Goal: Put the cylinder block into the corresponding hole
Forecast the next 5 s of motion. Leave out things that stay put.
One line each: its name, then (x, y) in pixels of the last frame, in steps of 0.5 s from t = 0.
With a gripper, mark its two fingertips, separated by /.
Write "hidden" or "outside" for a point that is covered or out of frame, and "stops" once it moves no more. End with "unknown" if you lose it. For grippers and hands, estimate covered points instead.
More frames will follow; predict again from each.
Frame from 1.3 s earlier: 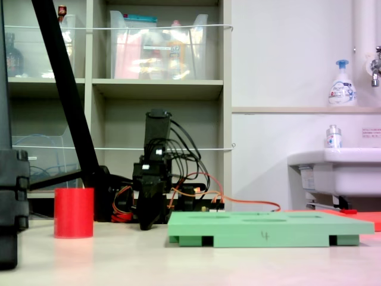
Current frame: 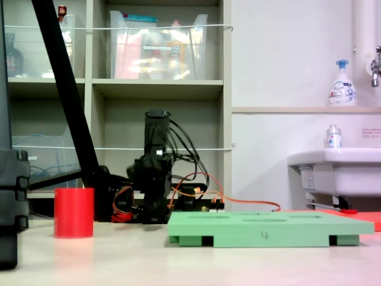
red cylinder block: (74, 213) (74, 213) (74, 213) (74, 213) (74, 213) (70, 213) (73, 212) (94, 182) (163, 148) (226, 152) (255, 171)
black robot gripper: (152, 191)/(141, 184) (126, 163)/(94, 157) (116, 173)/(83, 172) (102, 180)/(70, 179) (85, 195)/(58, 192) (76, 202)/(53, 198) (80, 201)/(55, 198) (105, 172)/(76, 170) (183, 139)/(142, 139) (252, 143)/(204, 143) (282, 162)/(234, 161)

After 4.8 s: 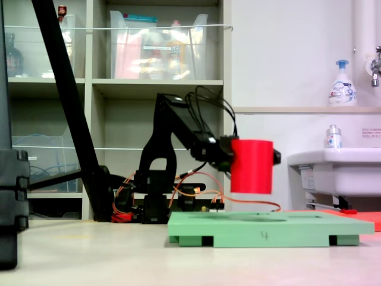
red cylinder block: (252, 166) (260, 177) (268, 188) (268, 198) (265, 207) (264, 211) (264, 214) stops
black robot gripper: (279, 157)/(231, 157) (287, 168)/(239, 167) (295, 179)/(247, 178) (295, 190)/(248, 189) (291, 200)/(244, 200) (291, 204)/(244, 204) (290, 207)/(240, 207) (274, 189)/(226, 188) (226, 122)/(213, 123) (196, 166)/(186, 167) (165, 211)/(160, 211)

